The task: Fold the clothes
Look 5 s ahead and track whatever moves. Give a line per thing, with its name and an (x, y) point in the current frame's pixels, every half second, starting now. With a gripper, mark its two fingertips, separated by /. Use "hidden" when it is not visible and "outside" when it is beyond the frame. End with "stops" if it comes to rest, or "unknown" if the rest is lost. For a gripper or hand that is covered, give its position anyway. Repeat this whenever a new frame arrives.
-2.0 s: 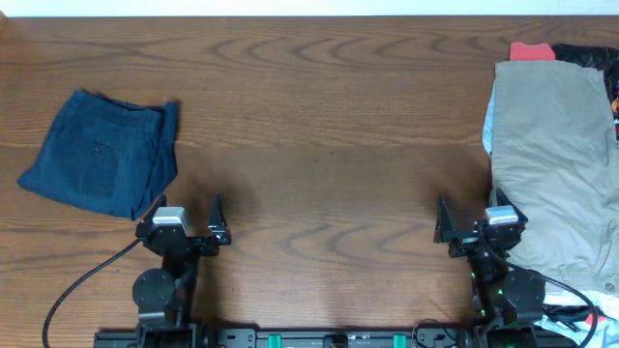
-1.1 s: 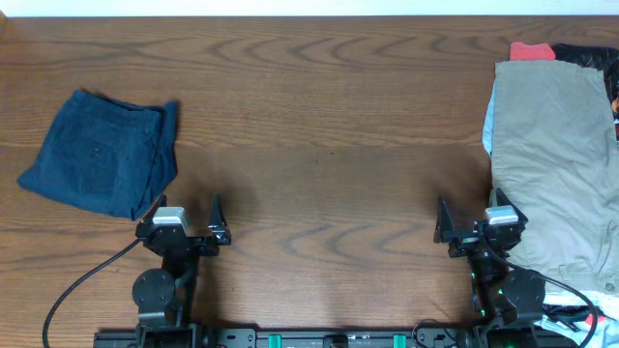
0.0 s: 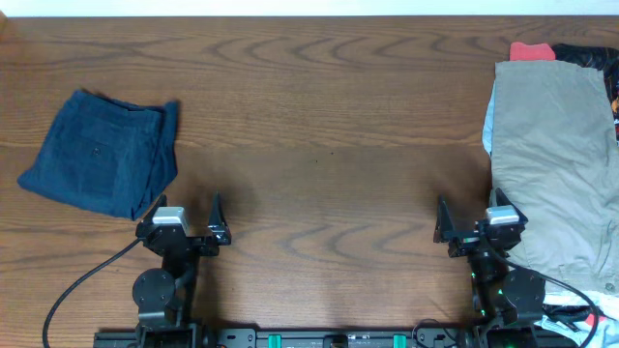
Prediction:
khaki shorts: (559, 180) (559, 180) (559, 180) (559, 180) (559, 180) (559, 180) (556, 178) (539, 182) (519, 188) stops
robot's left gripper: (168, 197)/(217, 196) (175, 209)/(222, 206) (165, 212)/(216, 205) (166, 208)/(216, 200) (166, 208)/(217, 200) (167, 208)/(217, 200) (167, 208)/(217, 200) (166, 208)/(217, 200) (167, 205)/(217, 197) (187, 203)/(233, 193) (192, 206)/(236, 195)
robot's right gripper: (440, 197)/(494, 190) (439, 202)/(490, 197) (443, 184)/(496, 181) (469, 175)/(516, 179) (483, 194)/(510, 197) (502, 204)/(502, 204) (507, 169)/(507, 169) (414, 138)/(416, 137) (368, 154)/(380, 149) (392, 188)/(423, 182) (378, 229)/(403, 222)

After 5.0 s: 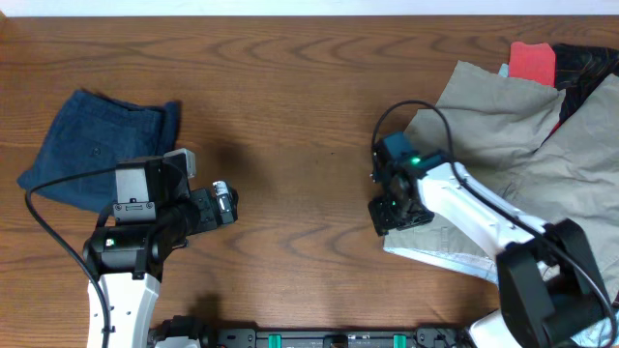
khaki shorts: (516, 189) (517, 189) (457, 193) (430, 190) (430, 190) (430, 190) (430, 190) (430, 190) (372, 176) (314, 161) (306, 159)
robot's left gripper: (192, 206)/(236, 195) (192, 206)/(236, 195) (192, 206)/(236, 195) (196, 206)/(239, 195) (232, 208)/(272, 201) (252, 215)/(288, 203) (270, 216)/(297, 206) (272, 217)/(299, 207) (277, 212)/(278, 211) (188, 112)/(192, 110) (196, 213)/(237, 187)
robot's right gripper: (378, 229)/(403, 222) (394, 233)/(394, 233) (310, 194)/(310, 194) (320, 196)/(363, 180) (395, 171)/(444, 171) (418, 172)/(468, 179) (420, 173)/(470, 179) (421, 177)/(472, 183) (422, 180)/(473, 185) (421, 174)/(471, 180) (420, 169)/(470, 175)

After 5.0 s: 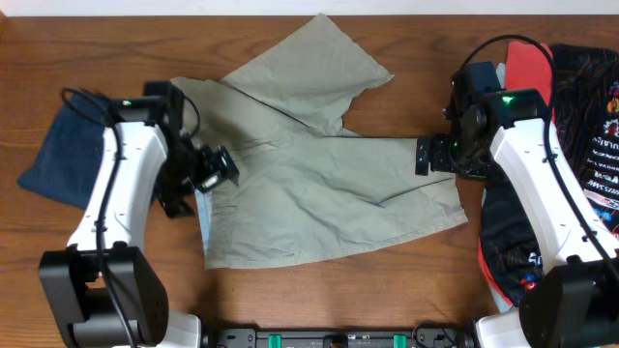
red, black and light blue garment: (535, 177) (535, 177) (535, 177) (538, 179) (546, 183) stops
robot's left gripper: (196, 213)/(237, 187) (201, 272)/(237, 240) (212, 276)/(240, 238) (214, 275)/(242, 237) (216, 275)/(243, 237) (214, 282)/(236, 247) (214, 268)/(226, 247) (220, 266)/(226, 255) (224, 250)/(225, 249) (218, 240)/(219, 240) (215, 249)/(216, 248)
robot's right gripper: (420, 169)/(470, 175) (438, 170)/(489, 181) (479, 173)/(483, 175) (504, 194)/(508, 197) (531, 204)/(543, 219) (470, 209)/(488, 226) (454, 219)/(474, 236) (453, 222)/(473, 239) (451, 228)/(471, 244) (440, 235)/(465, 254) (436, 222)/(453, 239)

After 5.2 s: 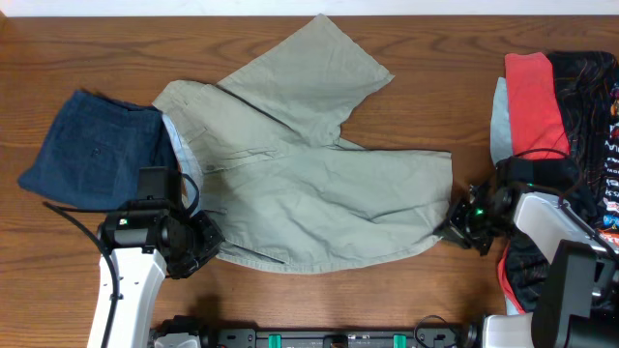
khaki shorts: (301, 160) (318, 163) (335, 167) (352, 160) (353, 139) (334, 134) (326, 133) (323, 133) (322, 137) (293, 156) (287, 169)
robot's left gripper: (215, 249)/(216, 248) (222, 251)/(223, 251) (246, 279)/(247, 278) (257, 253)/(258, 253) (229, 181)/(230, 181) (208, 161)/(216, 153) (197, 204)/(227, 177) (212, 204)/(243, 176) (236, 197)/(237, 196) (221, 188)/(222, 188) (224, 155)/(225, 155)
robot's right gripper: (436, 233)/(438, 234) (465, 216)/(465, 216) (524, 225)/(524, 225) (549, 180)/(549, 180) (510, 82)/(510, 82) (427, 51)/(439, 53) (399, 94)/(437, 102) (412, 114)/(450, 123) (430, 107)/(430, 107) (340, 155)/(340, 155) (262, 232)/(263, 232)

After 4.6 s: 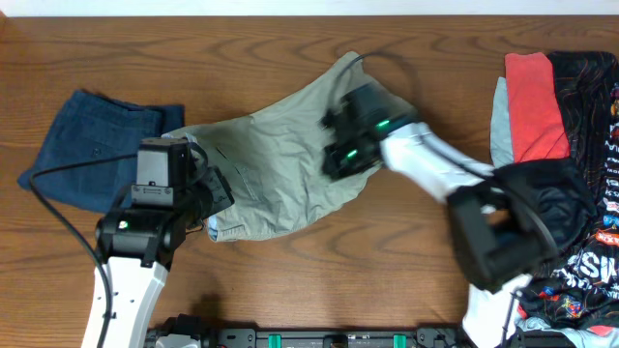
khaki shorts: (288, 158) (286, 172) (287, 181) (294, 177) (308, 174) (309, 177) (308, 176) (308, 176) (321, 174) (346, 169) (353, 168)
robot's left gripper: (222, 185)/(223, 184) (224, 154)/(225, 153) (224, 157)/(225, 157) (236, 146)/(237, 146) (303, 132)/(304, 131) (301, 134)/(324, 125) (232, 137)/(257, 124) (228, 144)/(252, 133) (222, 205)/(248, 195) (231, 183)/(263, 174) (249, 135)/(288, 133)
robot's right gripper: (319, 173)/(319, 173) (261, 234)/(263, 232) (339, 151)/(343, 150) (372, 164)/(374, 163) (377, 168)/(378, 168) (381, 176)/(398, 175) (372, 152)/(388, 150) (333, 196)/(347, 191) (356, 199)/(374, 193) (403, 168)/(426, 162) (395, 141)/(439, 134)

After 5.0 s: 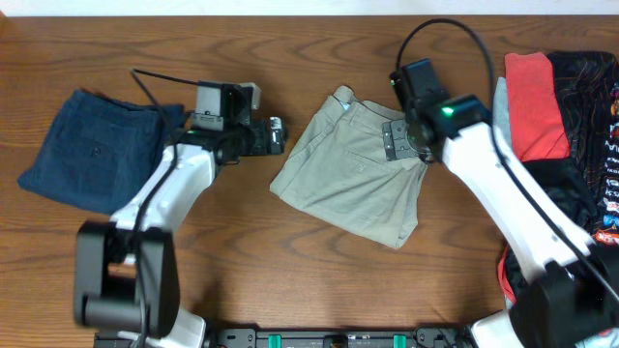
khaki shorts: (353, 168) (357, 169) (349, 172) (218, 116) (134, 110) (122, 125) (124, 142) (117, 138) (110, 134) stops
robot's left gripper: (249, 135)/(288, 133) (283, 149)/(313, 150) (304, 170)/(305, 170) (174, 113)/(175, 113) (88, 124)/(90, 123) (67, 134)/(68, 133) (28, 178)/(47, 156) (109, 132)/(130, 114) (206, 145)/(232, 138) (206, 154)/(234, 149) (199, 167)/(226, 162)
robot's right gripper: (395, 141)/(439, 134) (395, 153)/(441, 146) (396, 158)/(441, 150) (396, 159)/(441, 151) (397, 161)/(442, 154) stops

